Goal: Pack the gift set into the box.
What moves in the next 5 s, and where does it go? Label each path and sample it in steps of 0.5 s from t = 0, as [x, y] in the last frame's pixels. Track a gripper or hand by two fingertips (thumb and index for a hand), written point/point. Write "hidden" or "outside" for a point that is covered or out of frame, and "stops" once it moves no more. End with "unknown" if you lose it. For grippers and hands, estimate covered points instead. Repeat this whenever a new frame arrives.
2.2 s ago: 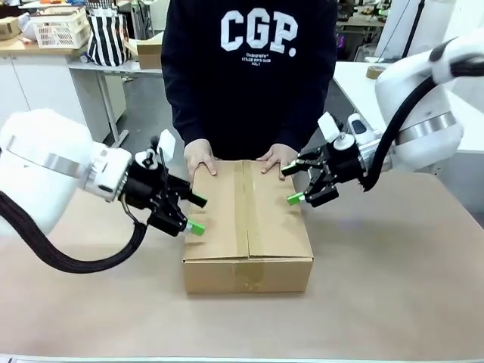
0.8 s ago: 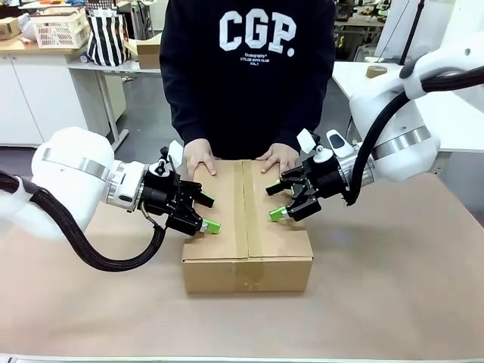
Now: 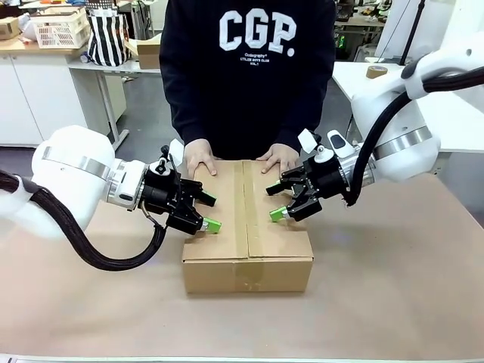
brown packing tape roll: [377, 72] [377, 72] [377, 72] [377, 72] [376, 73] [375, 70] [330, 63] [286, 80] [287, 88] [259, 107] [243, 122]
hand on the left: [217, 160]/[215, 175] [244, 149]/[237, 158] outside [316, 130]/[323, 130] [305, 140]/[303, 143] [300, 138]/[294, 144] [315, 75]/[315, 83] [281, 59]/[279, 72] [281, 65]/[278, 75] [260, 88]/[259, 98] [257, 150]/[253, 158]
hand on the right: [256, 160]/[263, 172] [271, 151]/[274, 158] [285, 128]/[288, 133] [338, 87]/[342, 84] [367, 72]/[376, 67] [367, 71]/[378, 66] [318, 64]/[327, 70] [282, 70]/[290, 82] [290, 77]/[296, 85] [259, 83]/[269, 102] [239, 102]/[249, 120]

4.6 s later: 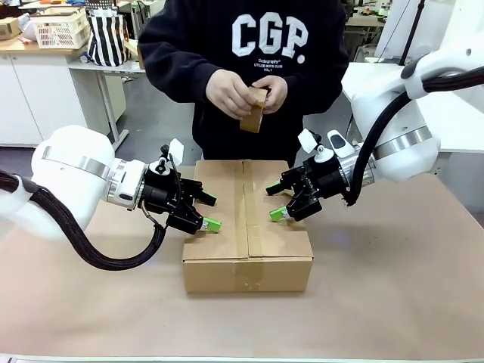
brown packing tape roll: [253, 110] [240, 125] [244, 135] [244, 140] [244, 146] [245, 149] [246, 148] [247, 141] [244, 137] [243, 142] [243, 152]
hand on the left: [256, 93]/[256, 102] [257, 165]/[253, 172] [253, 264]/[247, 271] [254, 271]/[245, 283] [255, 279]/[244, 294] [258, 254]/[248, 274] [264, 181]/[261, 207] [260, 164]/[259, 187] [255, 164]/[255, 185] [255, 168]/[255, 189] [255, 173]/[255, 192]
hand on the right: [253, 85]/[263, 106] [235, 107]/[246, 123] [243, 121]/[256, 137] [244, 127]/[255, 142] [246, 133]/[255, 147] [246, 136]/[256, 150] [245, 134]/[258, 149] [244, 130]/[257, 144] [240, 129]/[254, 143] [240, 136]/[253, 147] [240, 148]/[252, 156]

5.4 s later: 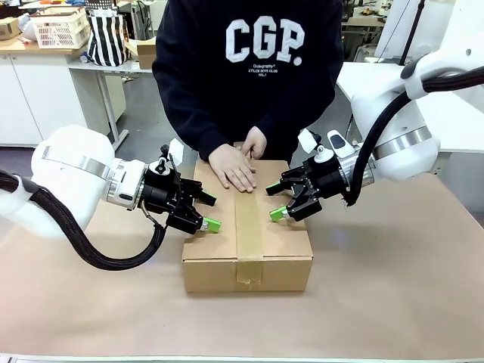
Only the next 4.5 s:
brown packing tape roll: [242, 159] [254, 156] [270, 153] [279, 151] hidden hidden [305, 164] hidden hidden hidden
hand on the left: [255, 171]/[255, 187] [250, 166]/[253, 179] [248, 164]/[253, 176] [246, 164]/[253, 177] outside outside outside outside outside outside
hand on the right: [242, 154]/[251, 161] [250, 149]/[264, 159] [266, 144]/[280, 156] [275, 141]/[288, 153] outside outside outside outside outside outside
robot's left gripper: [221, 228]/[221, 203] [221, 228]/[221, 203] [221, 228]/[221, 203] [221, 228]/[221, 203] [221, 228]/[221, 203] [221, 228]/[221, 203] [221, 228]/[221, 203] [222, 227]/[223, 203] [211, 186]/[215, 175] [143, 149]/[150, 167]
robot's right gripper: [266, 195]/[270, 217] [266, 195]/[270, 217] [266, 195]/[270, 217] [266, 195]/[270, 217] [266, 195]/[270, 216] [266, 195]/[270, 216] [266, 195]/[270, 216] [266, 196]/[270, 217] [265, 164]/[267, 164] [321, 154]/[316, 134]

